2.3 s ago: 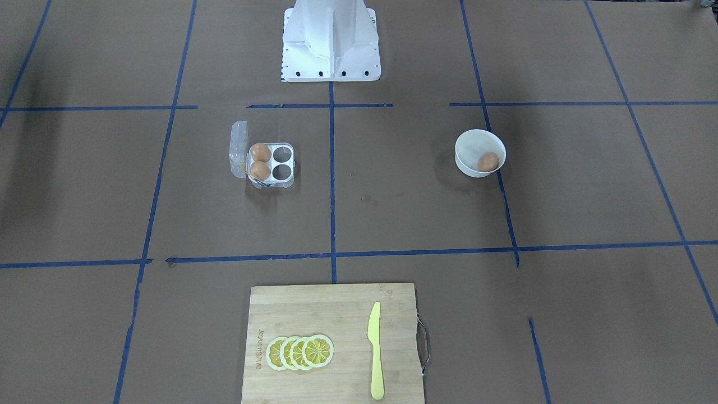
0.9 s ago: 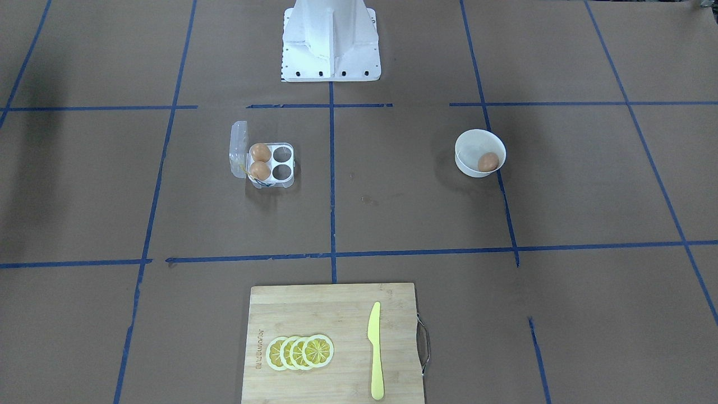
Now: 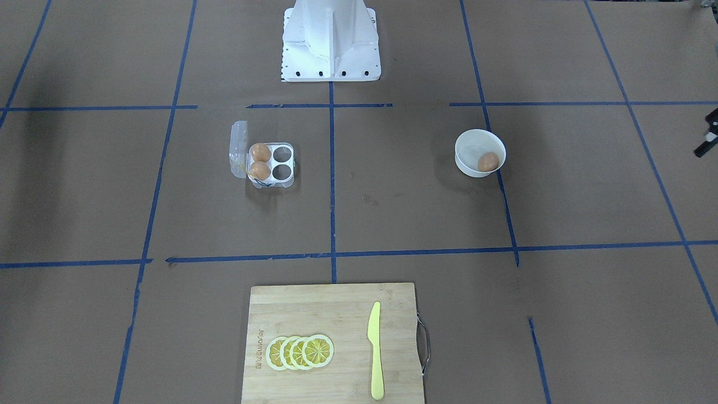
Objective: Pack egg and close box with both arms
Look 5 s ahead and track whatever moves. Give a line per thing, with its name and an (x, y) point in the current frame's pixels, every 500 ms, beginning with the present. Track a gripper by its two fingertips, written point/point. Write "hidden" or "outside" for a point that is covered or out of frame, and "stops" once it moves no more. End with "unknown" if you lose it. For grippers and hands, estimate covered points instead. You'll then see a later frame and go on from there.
brown egg: (488, 162) (488, 162) (488, 162) (488, 162) (488, 162) (488, 162) (486, 162) (483, 162) (478, 162) stops
robot's left gripper: outside/(676, 157) (598, 188)/(558, 161) (522, 176)/(486, 155) (501, 168)/(473, 153) (492, 165)/(468, 151) (494, 163)/(469, 150) (494, 163)/(470, 150) (492, 163)/(468, 149) (489, 163)/(465, 149) stops

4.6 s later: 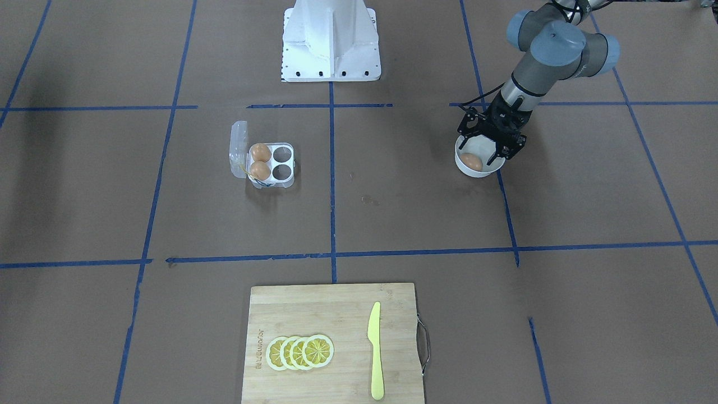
robot's left gripper: (488, 163)/(463, 148) (486, 165)/(461, 150) (483, 167)/(460, 153) (482, 166)/(461, 154) (481, 165)/(463, 155) (482, 166)/(462, 154) (486, 168)/(466, 157) (489, 170)/(465, 157) (495, 175)/(472, 164) (493, 177)/(471, 167) (491, 179)/(471, 170)

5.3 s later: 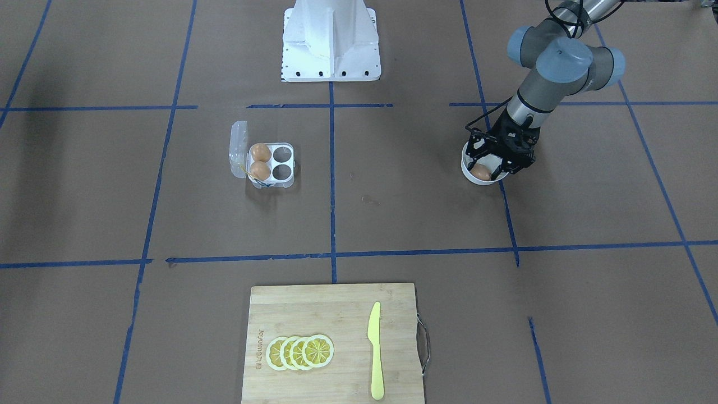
robot's left gripper: (492, 179)/(471, 170) (494, 178)/(474, 169) (493, 177)/(475, 169) (493, 178)/(475, 170) (495, 179)/(474, 169) (497, 179)/(472, 168) (495, 179)/(473, 169) (493, 180)/(472, 171) (494, 180)/(473, 170) (494, 175)/(473, 166) (493, 166)/(472, 154)

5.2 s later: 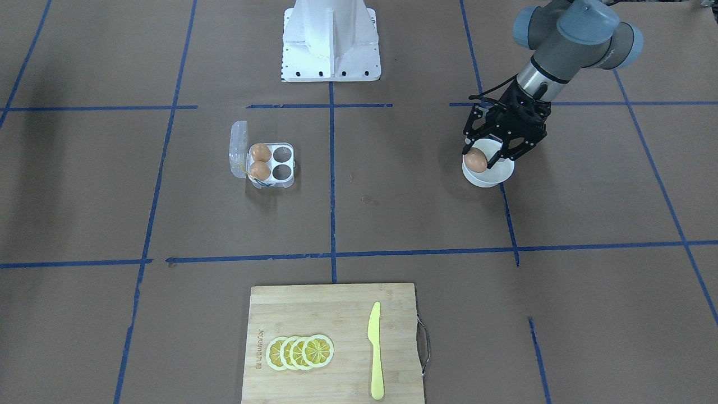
brown egg: (476, 160) (418, 160) (362, 148) (327, 141) (292, 134) (287, 141) (283, 148) (280, 148) (279, 145) (277, 142) (280, 148)
robot's left gripper: (487, 166)/(465, 154) (432, 168)/(409, 153) (369, 153)/(347, 137) (331, 141)/(310, 126) (302, 138)/(282, 127) (295, 147)/(275, 138) (292, 152)/(272, 144) (290, 150)/(270, 142) (288, 145)/(268, 137) stops

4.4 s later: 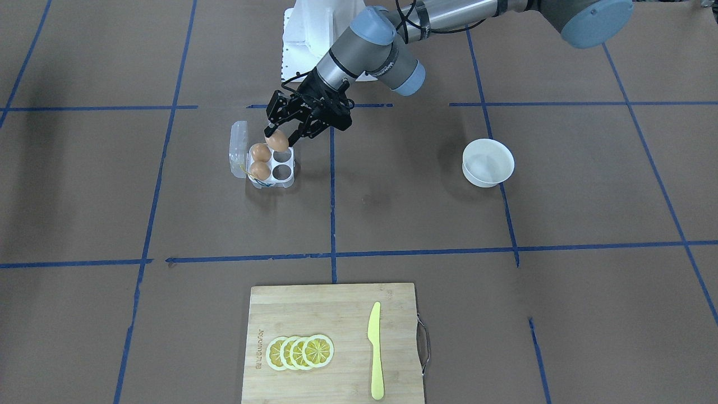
robot's left gripper: (287, 144)/(268, 136) (288, 144)/(267, 135) (289, 144)/(266, 134) (308, 137)/(274, 121) (379, 156)/(343, 140) (518, 198)/(476, 180) (683, 198)/(632, 183) outside outside outside outside
robot's right gripper: outside outside outside outside outside outside (63, 130)/(18, 139) (140, 124)/(99, 131) (172, 128)/(133, 132) (236, 139)/(198, 141) (272, 135)/(233, 137)

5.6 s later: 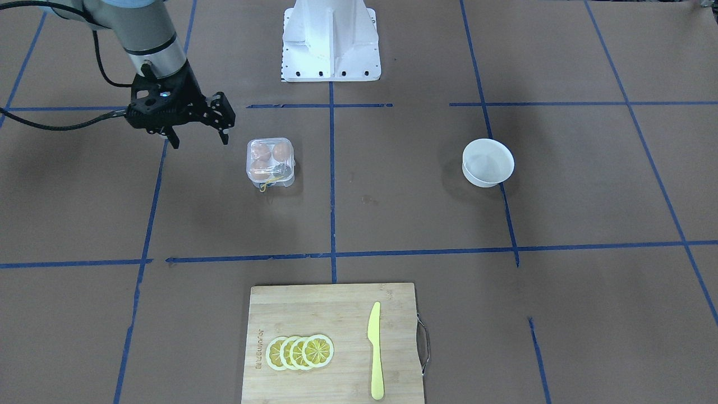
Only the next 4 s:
robot's right gripper: (228, 142)/(183, 145) (109, 156)/(57, 163) outside outside outside outside outside stops

